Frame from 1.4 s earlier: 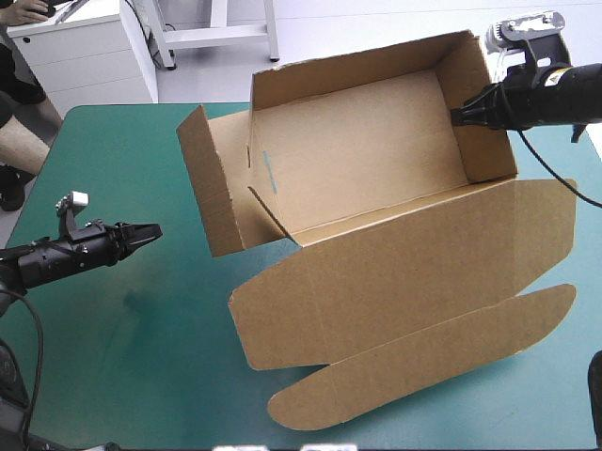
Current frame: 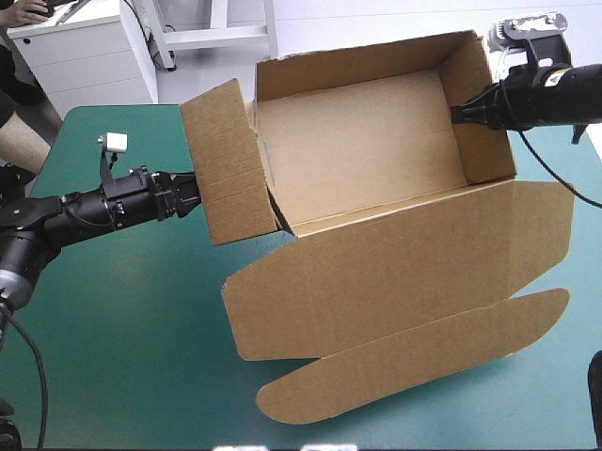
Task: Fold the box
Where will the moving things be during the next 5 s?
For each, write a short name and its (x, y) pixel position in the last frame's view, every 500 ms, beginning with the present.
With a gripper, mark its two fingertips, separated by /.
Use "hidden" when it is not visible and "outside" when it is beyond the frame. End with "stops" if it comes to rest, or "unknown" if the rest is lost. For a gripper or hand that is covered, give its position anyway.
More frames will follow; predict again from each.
brown cardboard box: (379, 225) (368, 217) (357, 208) (349, 200) (355, 194) (355, 189) (358, 218) (336, 267) (326, 290) (321, 299) (322, 299)
left gripper: (223, 179)/(224, 185) (234, 168)/(235, 175) (245, 157)/(246, 165) (255, 146)/(255, 156) (258, 138)/(257, 146) (250, 138)/(245, 145) (247, 153)/(242, 158) (243, 183)/(236, 186) (243, 201)/(236, 204) (247, 212)/(235, 213) (270, 218)/(224, 212)
right gripper: (459, 113)/(468, 115) (440, 110)/(449, 112) (422, 108)/(430, 110) (408, 106)/(416, 107) (411, 103)/(420, 105) (411, 99)/(420, 101) (412, 120)/(420, 121) (395, 160)/(402, 160) (385, 189)/(392, 188) (376, 205)/(390, 203) (351, 206)/(402, 198)

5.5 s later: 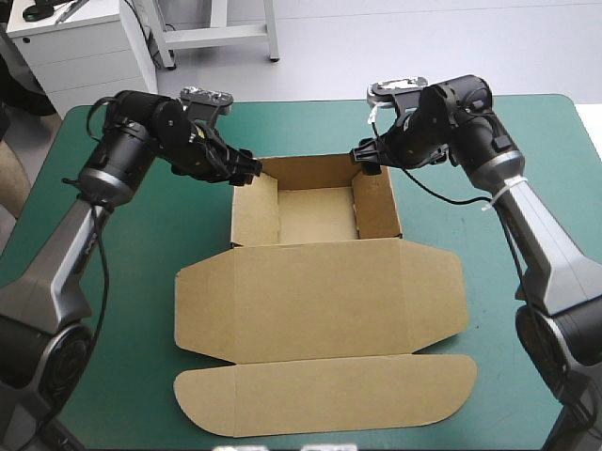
brown cardboard box: (322, 297) (322, 297) (322, 297) (322, 297) (322, 297) (331, 298) (366, 272) (416, 227) (448, 212) (469, 215) (485, 217)
left gripper: (242, 184)/(201, 176) (201, 253)/(184, 264) (160, 323)/(166, 353) (140, 357)/(157, 397) (136, 363)/(154, 406) stops
right gripper: (370, 174)/(418, 167) (369, 177)/(417, 170) (369, 179)/(416, 173) (372, 190)/(409, 185) (377, 203)/(397, 201) (382, 201)/(391, 198) (422, 178)/(430, 176) (487, 143)/(495, 143) (524, 127)/(540, 130) (545, 123)/(575, 129) (555, 128)/(596, 137)

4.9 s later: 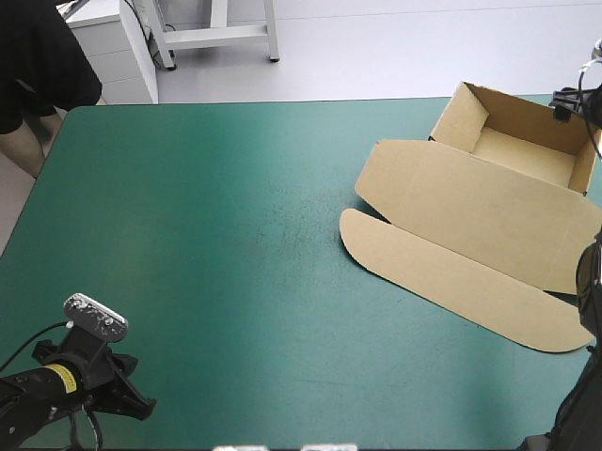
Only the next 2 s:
left gripper: (136, 362)/(154, 404) (140, 357)/(157, 400) (143, 353)/(159, 396) (148, 364)/(159, 417) (151, 373)/(160, 434)
right gripper: (561, 119)/(600, 129) (532, 163)/(573, 168) (503, 208)/(545, 209) (504, 290)/(564, 294) (504, 355)/(578, 362)

